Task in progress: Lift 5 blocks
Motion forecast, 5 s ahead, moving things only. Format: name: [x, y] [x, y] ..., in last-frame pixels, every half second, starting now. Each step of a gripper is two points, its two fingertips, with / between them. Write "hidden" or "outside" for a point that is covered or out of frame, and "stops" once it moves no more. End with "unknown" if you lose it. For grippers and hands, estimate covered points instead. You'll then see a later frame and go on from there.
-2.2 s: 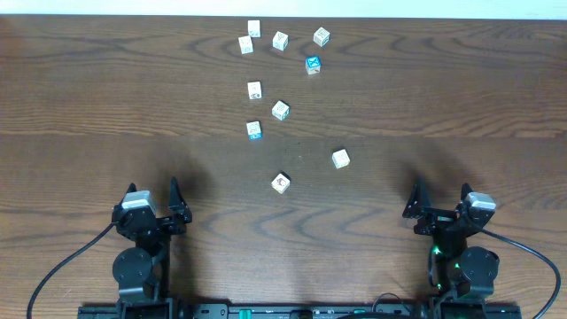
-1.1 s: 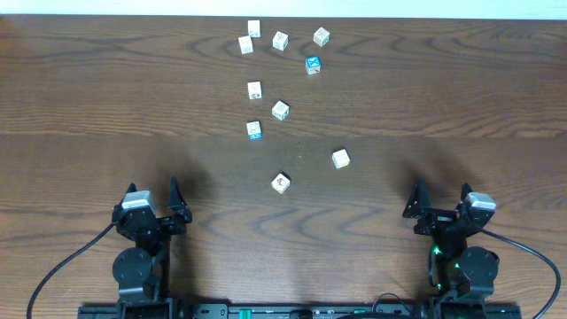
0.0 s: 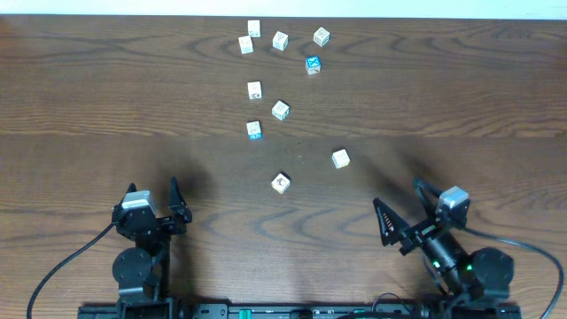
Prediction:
robot's right gripper: [376, 200]/[412, 181] [395, 168]/[438, 169] [374, 156]/[414, 156] [364, 134]/[407, 130] [334, 149]/[375, 138] [337, 150]/[371, 142] [324, 163]/[345, 156] [330, 162]/[342, 158] [334, 169]/[341, 168] [309, 187]/[316, 186] [311, 185]/[332, 182]

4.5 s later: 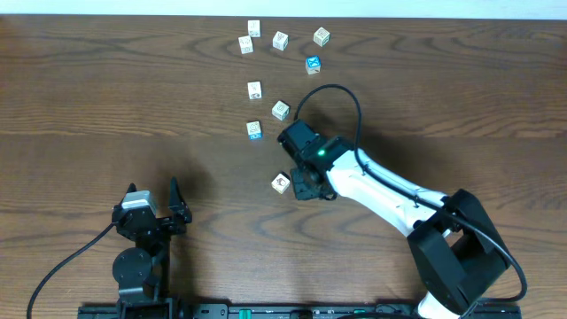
robot's right gripper: [309, 187]/[316, 186] [311, 185]/[332, 182] [300, 184]/[335, 177] [281, 110]/[318, 96] [275, 120]/[299, 103] [274, 117]/[290, 99] [273, 112]/[284, 98] [279, 112]/[284, 105] [296, 96]/[305, 91] [392, 124]/[404, 122] [383, 181]/[393, 181]

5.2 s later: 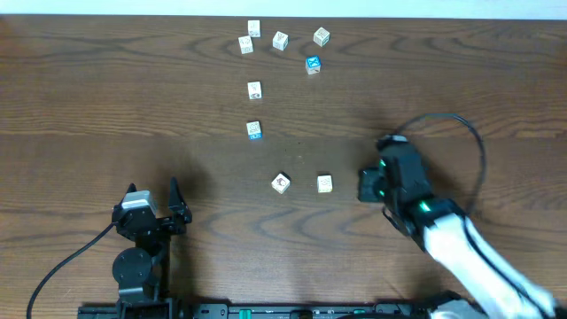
robot's right gripper: [360, 172]/[370, 173] [342, 171]/[351, 171] [342, 174]/[351, 174] [336, 176]/[356, 176] [332, 156]/[367, 152] [312, 104]/[352, 95] [295, 64]/[330, 55] [309, 64]/[339, 58] [307, 65]/[333, 59] [310, 66]/[322, 63] [311, 65]/[319, 62]

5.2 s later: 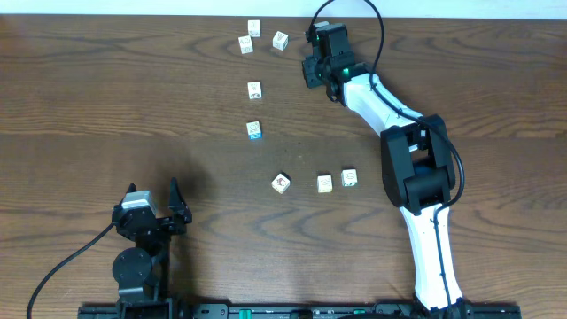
white block with green print: [349, 177] [349, 177] [349, 177] [349, 177] [349, 177] [347, 177] [341, 178] [337, 179] stops
block with blue top: [313, 65] hidden hidden hidden hidden hidden [354, 178] [353, 179] [353, 180] hidden [353, 181]
robot's right gripper: [311, 64]/[319, 62] [320, 58]/[328, 56] [379, 80]/[391, 78] [370, 189]/[380, 190] [368, 183]/[377, 185] [366, 177]/[375, 178] [354, 178]/[362, 178] [347, 182]/[356, 181] [346, 182]/[360, 181] [345, 183]/[364, 181] [340, 152]/[375, 147]

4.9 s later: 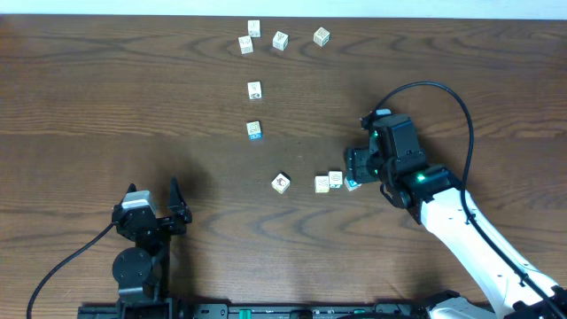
robot's left gripper: [135, 186]/[172, 179] [135, 186]/[172, 179] [147, 182]/[184, 180] [185, 148]/[219, 150] [228, 142]/[258, 145] [235, 132]/[265, 130] [243, 131]/[262, 129] [243, 130]/[262, 127] [250, 131]/[259, 130] [242, 142]/[252, 141] [258, 169]/[268, 169]
robot's right gripper: [344, 154]/[375, 150] [340, 133]/[380, 127] [369, 131]/[410, 129] [386, 137]/[428, 138] [396, 135]/[437, 139] [396, 136]/[437, 140] [396, 136]/[437, 140] [396, 136]/[437, 140] [396, 137]/[437, 140] [396, 137]/[437, 140] [392, 139]/[428, 141]

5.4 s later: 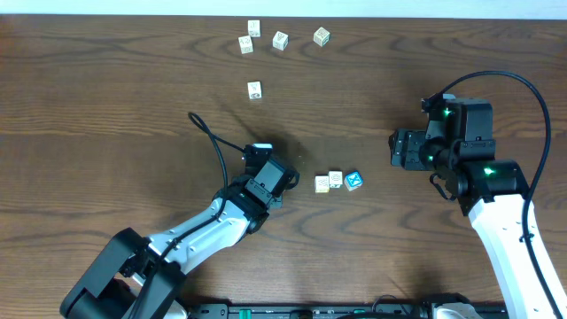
block with blue top: [353, 181] [353, 181] [353, 181] [353, 181] [353, 181] [353, 181] [353, 181] [353, 181] [353, 181] [348, 181] [339, 183]
robot's left gripper: [254, 179]/[264, 179] [262, 184]/[272, 184] [272, 190]/[282, 192] [278, 189]/[288, 191] [277, 189]/[290, 191] [274, 189]/[293, 192] [273, 177]/[289, 179] [247, 168]/[248, 168] [242, 180]/[243, 180] stops
robot's right gripper: [391, 139]/[427, 141] [391, 139]/[427, 141] [391, 139]/[427, 141] [391, 139]/[427, 141] [391, 139]/[427, 141] [391, 139]/[427, 141] [402, 140]/[416, 141] [400, 167]/[400, 167] [378, 181]/[378, 181] [357, 182]/[357, 182] [347, 185]/[347, 185]

